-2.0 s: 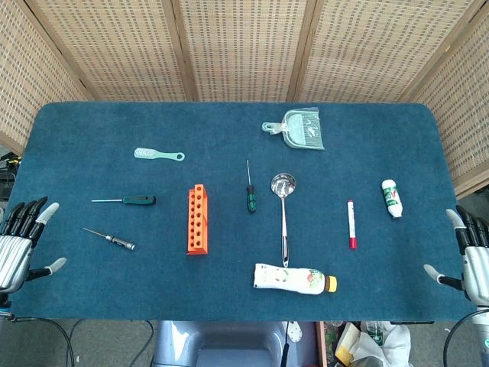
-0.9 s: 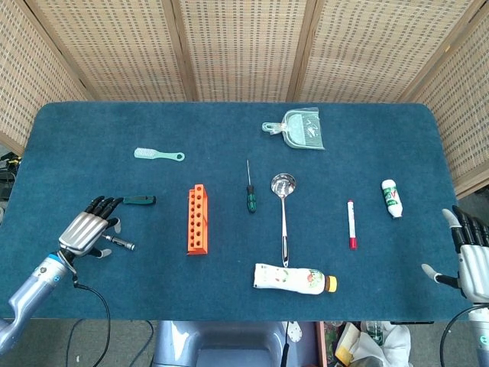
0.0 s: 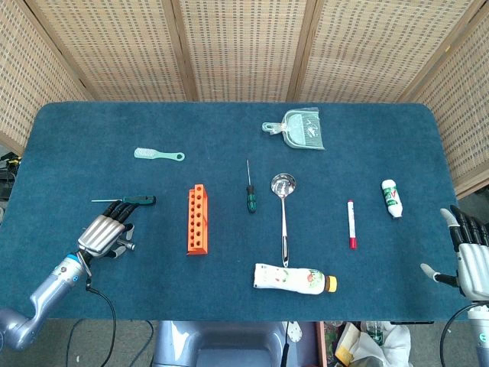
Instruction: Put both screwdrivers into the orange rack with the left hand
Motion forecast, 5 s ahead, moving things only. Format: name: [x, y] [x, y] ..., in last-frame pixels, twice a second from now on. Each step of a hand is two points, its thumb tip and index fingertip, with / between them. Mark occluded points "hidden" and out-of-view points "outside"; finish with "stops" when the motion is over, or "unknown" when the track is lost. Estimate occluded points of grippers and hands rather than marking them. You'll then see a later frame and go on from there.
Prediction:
black and silver screwdriver: [111, 239] [112, 239] [115, 234] [140, 229] [181, 232] [194, 232] [196, 232] [196, 232] [196, 233] [197, 237] [197, 239]
left robot hand: [125, 247]/[128, 239] [128, 249]/[131, 242] [131, 243]/[134, 236] [146, 235]/[150, 225] [180, 236]/[184, 225] [192, 234]/[195, 224] [193, 234]/[197, 224] [194, 234]/[198, 224] [194, 235]/[197, 225] [196, 239]/[198, 230] [196, 241]/[198, 231]

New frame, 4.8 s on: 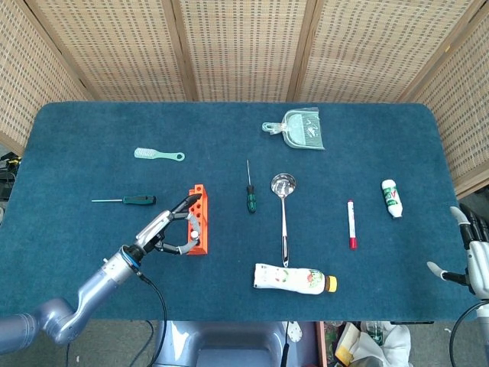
green-handled screwdriver: [126, 200] [126, 200] [126, 200] [126, 200] [126, 200] [126, 200] [126, 200] [126, 201] [130, 199] [146, 194] [173, 193]
left robot hand: [196, 241]/[199, 231] [196, 240]/[198, 230] [198, 241]/[200, 230] [196, 251]/[201, 208] [172, 236]/[177, 182] [137, 211]/[139, 172] [128, 206]/[129, 183] [141, 209]/[141, 192] [150, 204]/[149, 191] [161, 199]/[159, 184] [177, 200]/[176, 182]

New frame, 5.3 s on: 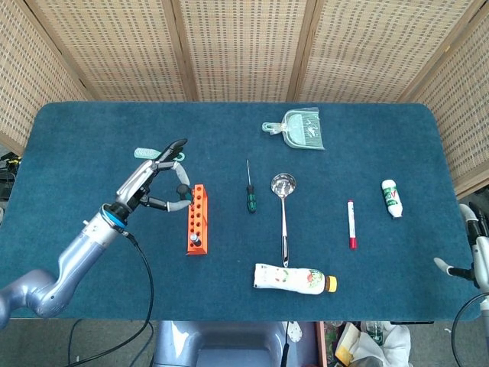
green-handled screwdriver: [187, 196] [187, 189] [192, 188] [192, 188] [194, 190] [195, 194] [197, 201] stops
left robot hand: [189, 202]/[188, 184] [189, 192]/[186, 175] [194, 189]/[191, 173] [195, 189]/[192, 172] [196, 190]/[194, 174] [197, 195]/[194, 179] [199, 204]/[196, 188] [200, 206]/[196, 190] [199, 208]/[198, 187] [193, 209]/[195, 170] [149, 216]/[144, 161]

